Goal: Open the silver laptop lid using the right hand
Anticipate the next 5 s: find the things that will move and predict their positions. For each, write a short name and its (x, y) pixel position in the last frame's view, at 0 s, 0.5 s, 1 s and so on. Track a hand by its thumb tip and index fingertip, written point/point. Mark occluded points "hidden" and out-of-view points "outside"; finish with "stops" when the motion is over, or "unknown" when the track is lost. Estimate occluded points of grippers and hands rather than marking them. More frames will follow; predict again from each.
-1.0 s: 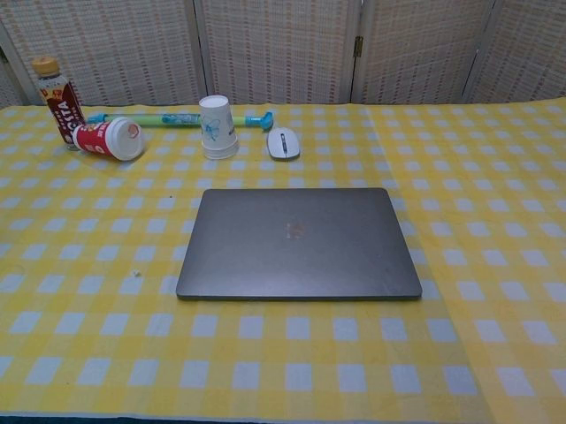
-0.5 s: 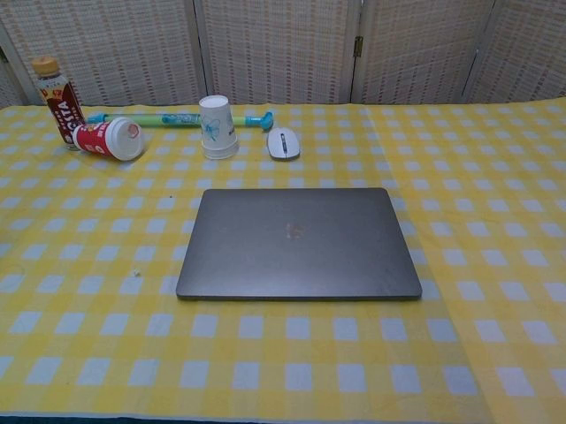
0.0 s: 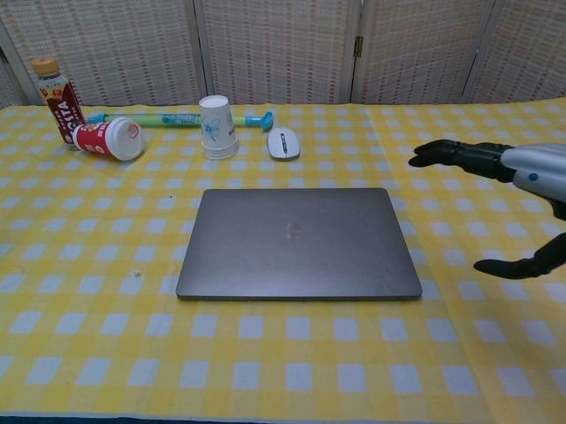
silver laptop: (298, 245) (298, 245) (298, 245) (298, 245) (297, 242) (295, 235) (293, 228) (291, 223) (290, 220) stops
left robot hand: outside outside outside outside outside outside outside (0, 287)/(12, 190) (38, 305)/(105, 205) (97, 317)/(176, 230) (131, 296)/(197, 239)
right robot hand: (475, 265)/(409, 163) (337, 294)/(276, 210) (291, 302)/(233, 227) (287, 305)/(231, 231) (286, 297)/(230, 226) (280, 279)/(227, 224) (275, 254)/(224, 207) (273, 229)/(222, 184) (273, 213)/(220, 170) (272, 207)/(218, 164) (271, 207)/(216, 165)

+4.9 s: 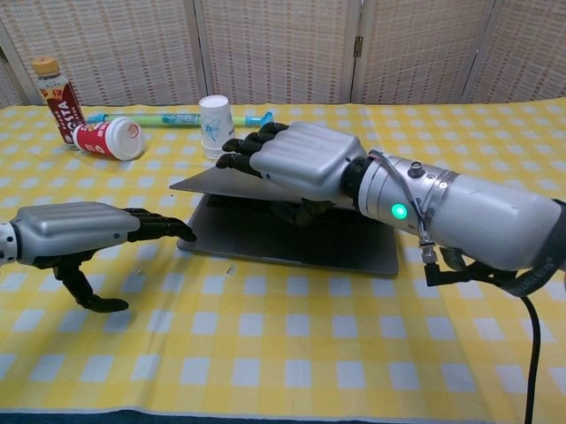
silver laptop: (289, 219) (288, 219) (288, 217) (290, 213) (294, 188) (298, 173) (300, 161) stops
left robot hand: (127, 306)/(195, 239) (147, 256)/(202, 238) (156, 259)/(207, 246) (156, 261)/(205, 249) (156, 262)/(205, 251) (157, 263)/(207, 251) (158, 264)/(208, 252) (157, 264)/(207, 253) (147, 242)/(201, 228) (39, 192)/(89, 150) outside
right robot hand: (272, 207)/(217, 165) (270, 207)/(215, 165) (272, 200)/(218, 157) (279, 173)/(227, 128) (299, 125)/(253, 79) (319, 91)/(277, 47) (339, 66)/(302, 24) (356, 57)/(326, 17) (358, 42)/(342, 3) (500, 30)/(490, 0) outside

